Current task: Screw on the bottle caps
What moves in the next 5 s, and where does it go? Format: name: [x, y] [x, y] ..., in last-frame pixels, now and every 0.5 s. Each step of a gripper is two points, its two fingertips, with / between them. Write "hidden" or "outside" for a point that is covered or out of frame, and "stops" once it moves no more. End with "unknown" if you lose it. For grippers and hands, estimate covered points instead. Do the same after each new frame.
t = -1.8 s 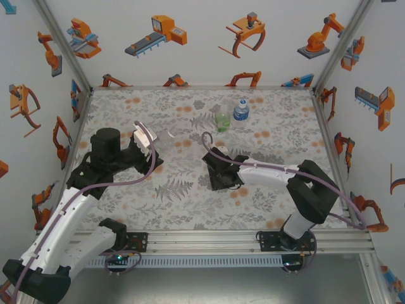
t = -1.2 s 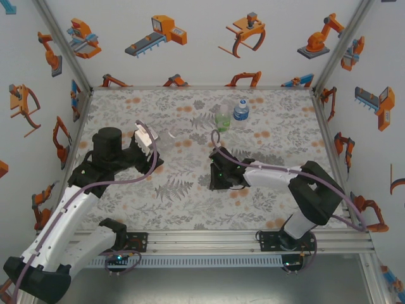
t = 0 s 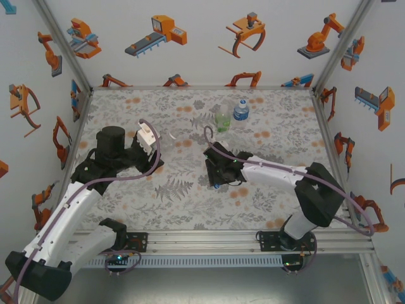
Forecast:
clear plastic bottle: [158, 145] [158, 145] [158, 145] [158, 145] [159, 145] [162, 148] [172, 155] [180, 163] [183, 166] stops
blue and white bottle cap: [216, 186] hidden hidden hidden hidden hidden [218, 161] [214, 165] [209, 170] [207, 172] [205, 174]
robot's left gripper: [159, 144]/[167, 154] [159, 143]/[167, 154] [159, 143]/[167, 154] [159, 143]/[167, 154] [159, 143]/[167, 154] [163, 145]/[170, 156] [178, 147]/[180, 160] [186, 160]/[184, 175] [187, 163]/[185, 178] [189, 166]/[186, 181] [187, 168]/[184, 183]
robot's right gripper: [211, 173]/[221, 171] [209, 175]/[218, 173] [210, 178]/[218, 176] [208, 180]/[216, 178] [207, 179]/[214, 178] [205, 165]/[212, 164] [209, 158]/[214, 153] [210, 166]/[213, 158] [204, 172]/[205, 163] [204, 173]/[206, 163] [202, 176]/[202, 167]

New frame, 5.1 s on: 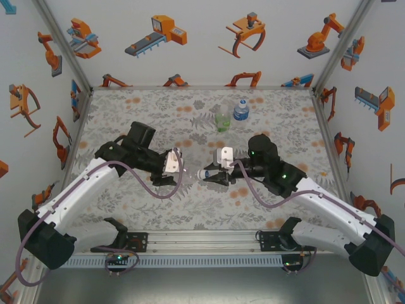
blue and white bottle cap: [205, 174] [202, 172] [201, 168] [203, 167] [206, 166] [207, 169] [208, 171] [208, 169] stops
robot's left gripper: [187, 168]/[184, 183] [188, 169]/[185, 183] [185, 163]/[184, 176] [184, 162]/[185, 175] [190, 160]/[190, 174] [192, 167]/[190, 181] [193, 168]/[190, 182] [191, 165]/[189, 178] [188, 164]/[187, 177] [191, 163]/[190, 176] [192, 164]/[190, 177]
robot's right gripper: [201, 177]/[201, 167] [199, 176]/[199, 167] [200, 155]/[205, 154] [204, 152]/[208, 156] [212, 157]/[222, 147] [207, 177]/[208, 161] [204, 174]/[204, 165] [209, 157]/[213, 155] [210, 155]/[213, 160] [212, 148]/[221, 152] [209, 172]/[213, 156]

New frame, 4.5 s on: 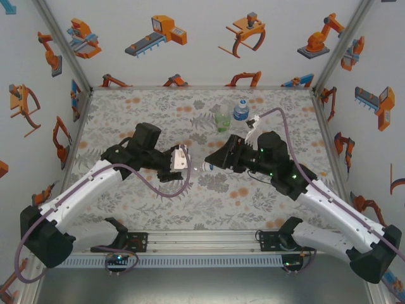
blue and white bottle cap: [209, 166] [210, 167] [210, 168] [209, 169] [206, 169] [204, 171] [208, 172] [211, 173] [215, 175] [212, 176] [209, 177]
robot's right gripper: [213, 147]/[222, 151] [209, 174]/[212, 157] [207, 173]/[207, 160] [205, 171]/[206, 162] [210, 158]/[213, 157] [209, 159]/[212, 163] [209, 159]/[212, 157] [210, 179]/[210, 170] [212, 185]/[211, 176] [210, 182]/[210, 173] [208, 185]/[207, 176]

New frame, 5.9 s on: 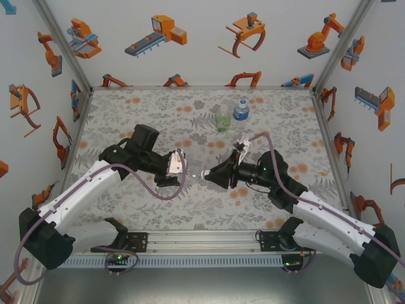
clear plastic bottle: [185, 172] [186, 171] [187, 171] [186, 169] [185, 165] [175, 155] [170, 152] stops
blue and white bottle cap: [207, 175] [213, 178] [219, 181] [220, 187] [220, 197] hidden hidden hidden hidden hidden hidden
robot's left gripper: [190, 170]/[188, 183] [188, 172]/[186, 185] [192, 170]/[190, 183] [193, 169]/[191, 183] [191, 163]/[190, 177] [176, 149]/[179, 162] [169, 147]/[175, 159] stops
robot's right gripper: [208, 166]/[211, 161] [210, 165]/[213, 169] [211, 160]/[217, 170] [219, 146]/[230, 151] [227, 160]/[235, 162] [218, 184]/[227, 184] [215, 189]/[225, 188] stops

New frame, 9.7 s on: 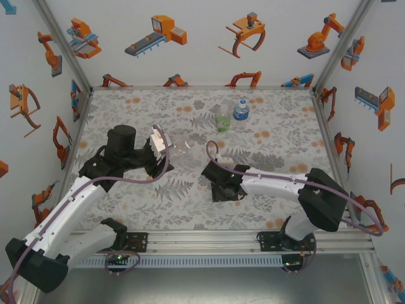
clear plastic bottle: [171, 152] [172, 153] [172, 153] [172, 153] [172, 153] [172, 153] [172, 153] [172, 153] [172, 153] [174, 155] [177, 161]
robot's left gripper: [173, 149]/[178, 161] [173, 149]/[178, 161] [173, 149]/[178, 161] [173, 149]/[178, 161] [173, 149]/[178, 161] [173, 149]/[178, 161] [173, 149]/[178, 161] [173, 149]/[178, 161] [173, 150]/[178, 162] [173, 151]/[178, 162] [180, 158]/[183, 169]
robot's right gripper: [216, 189]/[226, 189] [218, 191]/[225, 191] [214, 182]/[218, 183] [220, 175]/[225, 179] [230, 178]/[238, 181] [217, 177]/[225, 174] [211, 176]/[218, 172] [210, 180]/[216, 176] [210, 183]/[217, 178] [210, 182]/[216, 178] [207, 165]/[213, 160]

